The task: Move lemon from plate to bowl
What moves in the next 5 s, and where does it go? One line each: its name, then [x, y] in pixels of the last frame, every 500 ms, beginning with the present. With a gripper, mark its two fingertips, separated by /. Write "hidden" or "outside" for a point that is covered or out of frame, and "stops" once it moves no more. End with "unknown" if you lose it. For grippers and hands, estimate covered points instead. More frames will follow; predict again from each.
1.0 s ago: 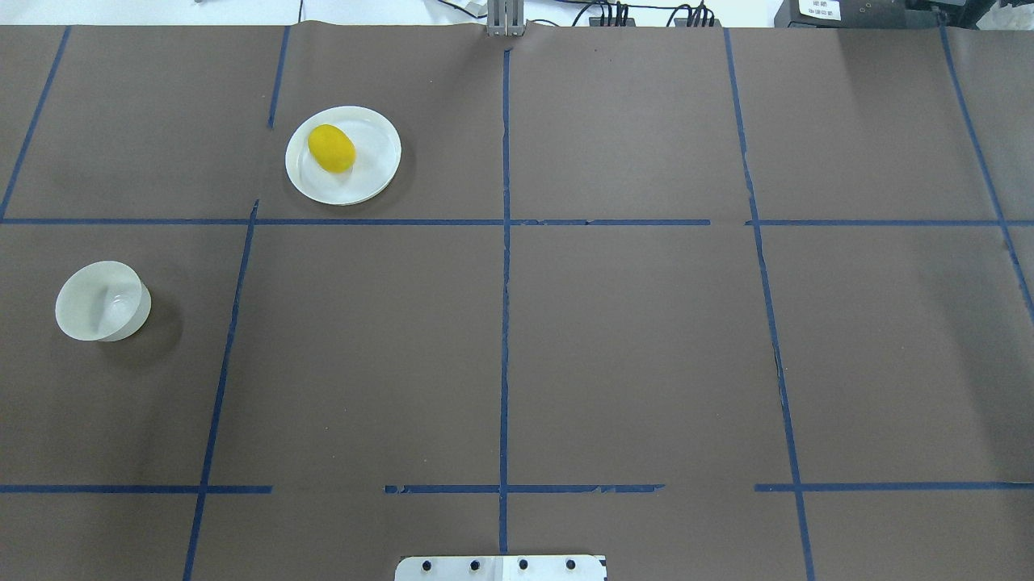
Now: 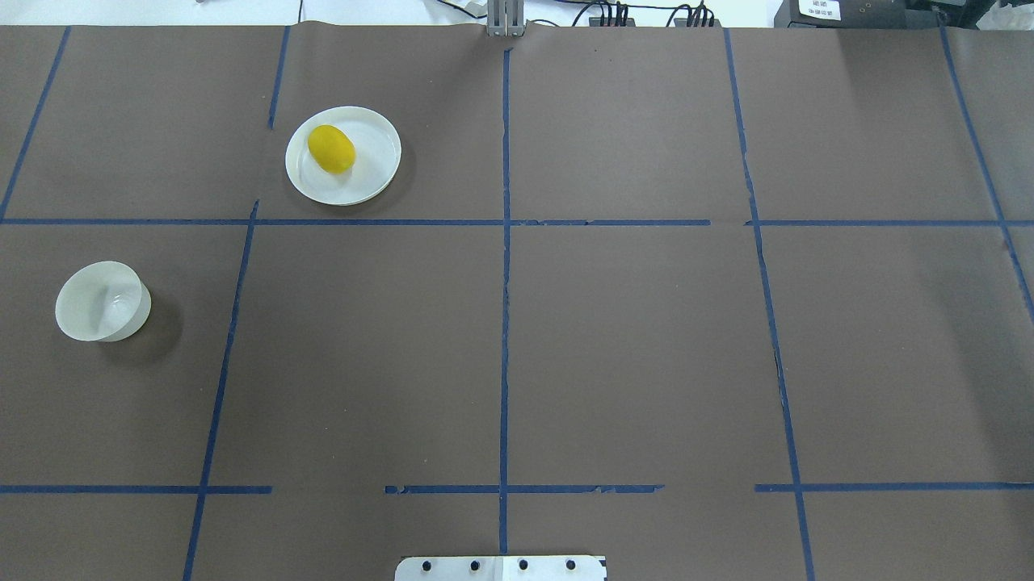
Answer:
yellow lemon: [331, 149] [331, 149] [331, 149] [331, 149] [331, 149] [331, 149] [331, 149] [328, 142] [323, 130] [257, 141] [150, 210]
robot's left gripper: outside [25, 72]/[92, 83] [142, 125]/[206, 126] [241, 112]/[301, 105] [284, 117]/[339, 109] [296, 136]/[349, 127] [307, 157]/[360, 148] [310, 163]/[361, 156] [309, 144]/[348, 137] [241, 152]/[285, 146] [122, 225]/[170, 222]

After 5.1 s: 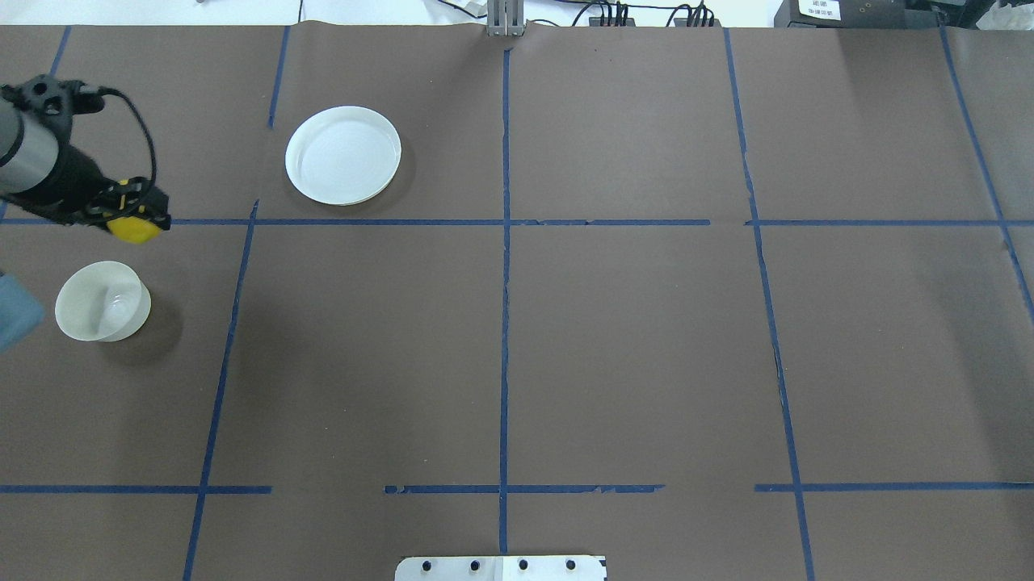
yellow lemon: [132, 221] [86, 266] [61, 303] [86, 321] [93, 314] stops
robot's left gripper: [99, 239]/[147, 236] [30, 296]/[78, 294] [42, 310]/[90, 309] [42, 305]/[105, 304] [28, 288]/[87, 299] outside outside outside stops

